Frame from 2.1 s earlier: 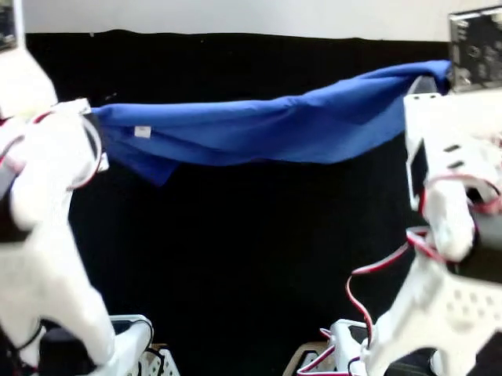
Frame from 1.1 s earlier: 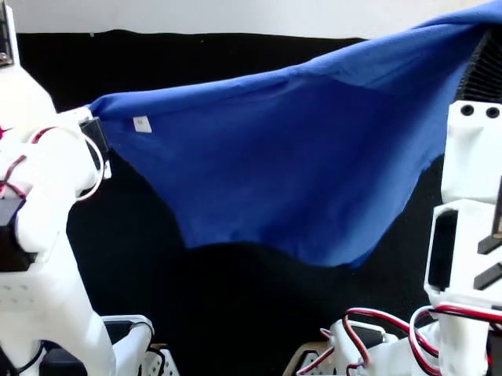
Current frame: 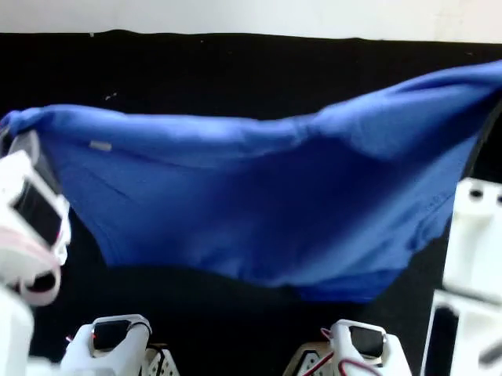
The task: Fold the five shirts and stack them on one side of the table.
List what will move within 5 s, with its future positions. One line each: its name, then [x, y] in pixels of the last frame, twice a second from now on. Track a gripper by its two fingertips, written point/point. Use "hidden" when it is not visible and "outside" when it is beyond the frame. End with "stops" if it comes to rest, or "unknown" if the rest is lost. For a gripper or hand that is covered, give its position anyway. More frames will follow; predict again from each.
blue T-shirt: [271, 192] [270, 192] [269, 192] [262, 172] [256, 159] [257, 175] [258, 186] [259, 192] [258, 198] [257, 202] [257, 203]
left gripper: [22, 128]/[13, 132] [36, 125]/[28, 129] [49, 122]/[43, 126] [85, 102]/[80, 105] [121, 94]/[117, 96] [134, 126]/[129, 128] [137, 157]/[133, 158] [136, 178]/[132, 179] [134, 204]/[129, 204] [132, 226]/[127, 225] [134, 233]/[129, 232]
right gripper: [497, 103]/[500, 107] [486, 84]/[493, 87] [476, 65]/[486, 66] [434, 53]/[442, 54] [380, 58]/[386, 59] [351, 85]/[357, 85] [354, 115]/[359, 116] [367, 145]/[373, 147] [368, 185]/[373, 186] [367, 217]/[373, 219] [365, 222]/[370, 224]

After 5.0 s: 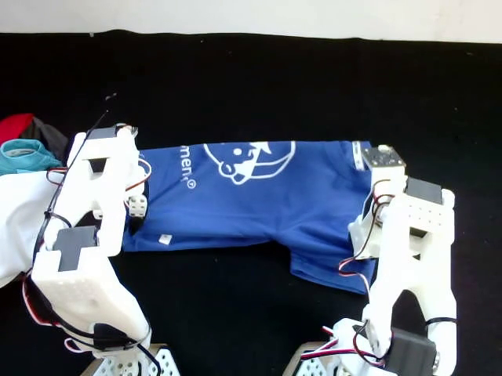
blue T-shirt: [257, 203] [257, 204] [257, 206] [257, 206] [257, 199] [257, 193] stops
left gripper: [134, 233]/[129, 232] [133, 241]/[127, 240] [133, 220]/[118, 217] [134, 200]/[112, 197] [139, 182]/[120, 181] [144, 163]/[128, 165] [134, 154]/[117, 157] [124, 189]/[106, 187] [124, 209]/[111, 204] [127, 211]/[117, 208] [127, 210]/[118, 208]
right gripper: [365, 222]/[370, 224] [367, 221]/[373, 222] [368, 215]/[380, 218] [366, 204]/[384, 208] [355, 173]/[371, 176] [344, 142]/[359, 144] [358, 118]/[373, 120] [372, 109]/[388, 112] [340, 156]/[357, 156] [299, 218]/[315, 213] [307, 214]/[322, 210]

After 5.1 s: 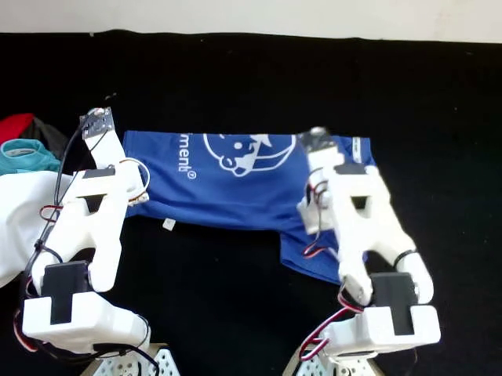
right gripper: [311, 210]/[326, 206] [290, 214]/[306, 209] [278, 228]/[293, 222] [286, 230]/[301, 224] [289, 228]/[305, 223] [291, 223]/[307, 218] [287, 223]/[303, 218] [289, 221]/[305, 216] [309, 205]/[325, 202] [329, 202]/[345, 201] [338, 187]/[354, 186]

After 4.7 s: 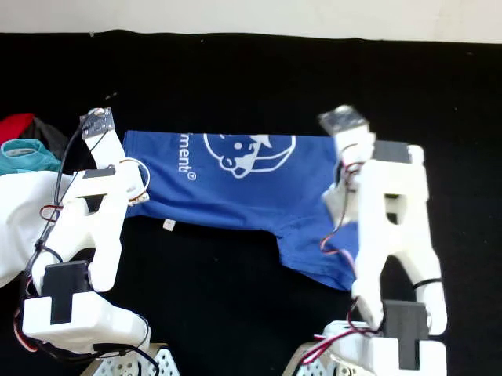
blue T-shirt: [258, 192] [258, 190] [259, 189] [259, 187] [259, 187] [259, 187] [259, 187] [259, 187] [256, 181] [253, 175] [251, 170]
right gripper: [336, 201]/[353, 201] [339, 177]/[355, 176] [342, 153]/[357, 152] [344, 135]/[359, 135] [342, 144]/[358, 143] [340, 153]/[357, 152] [308, 249]/[327, 246] [296, 261]/[311, 258] [308, 226]/[319, 224] [320, 191]/[328, 191] [327, 158]/[333, 159]

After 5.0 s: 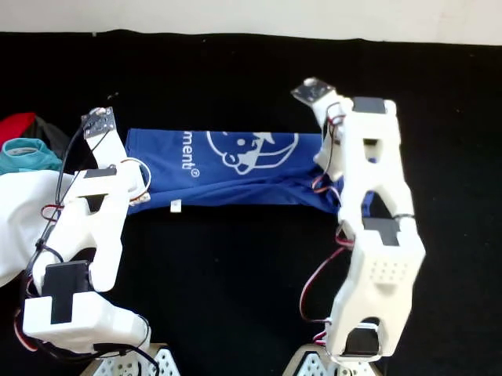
blue T-shirt: [251, 170] [251, 172] [251, 172] [251, 172] [251, 172] [251, 172] [251, 172] [251, 172] [251, 172] [250, 172] [218, 174]
left gripper: [127, 209]/[118, 208] [127, 209]/[118, 208] [127, 209]/[118, 208] [127, 209]/[118, 208] [127, 209]/[118, 208] [123, 202]/[113, 201] [118, 182]/[108, 182] [144, 166]/[116, 175] [148, 176]/[120, 179] [138, 177]/[128, 178] [101, 176]/[96, 178]
right gripper: [327, 158]/[333, 159] [351, 130]/[357, 132] [329, 143]/[344, 143] [309, 155]/[323, 154] [293, 164]/[307, 161] [301, 153]/[316, 150] [337, 152]/[352, 151] [351, 190]/[369, 192] [350, 197]/[367, 198] [353, 201]/[369, 203] [352, 236]/[364, 238]

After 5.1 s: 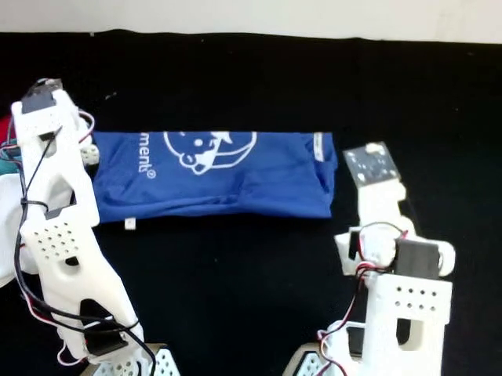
blue T-shirt: [210, 175] [237, 173] [262, 172] [276, 168] [278, 168] [280, 170] stops
left gripper: [93, 176]/[87, 178] [178, 162]/[173, 162] [257, 152]/[252, 150] [308, 159]/[303, 156] [299, 159]/[295, 157] [312, 177]/[307, 174] [324, 193]/[317, 189] [298, 191]/[283, 182] [272, 195]/[256, 186] [252, 195]/[236, 185] [251, 178]/[237, 170]
right gripper: [351, 244]/[363, 246] [364, 262]/[373, 263] [375, 276]/[381, 277] stops

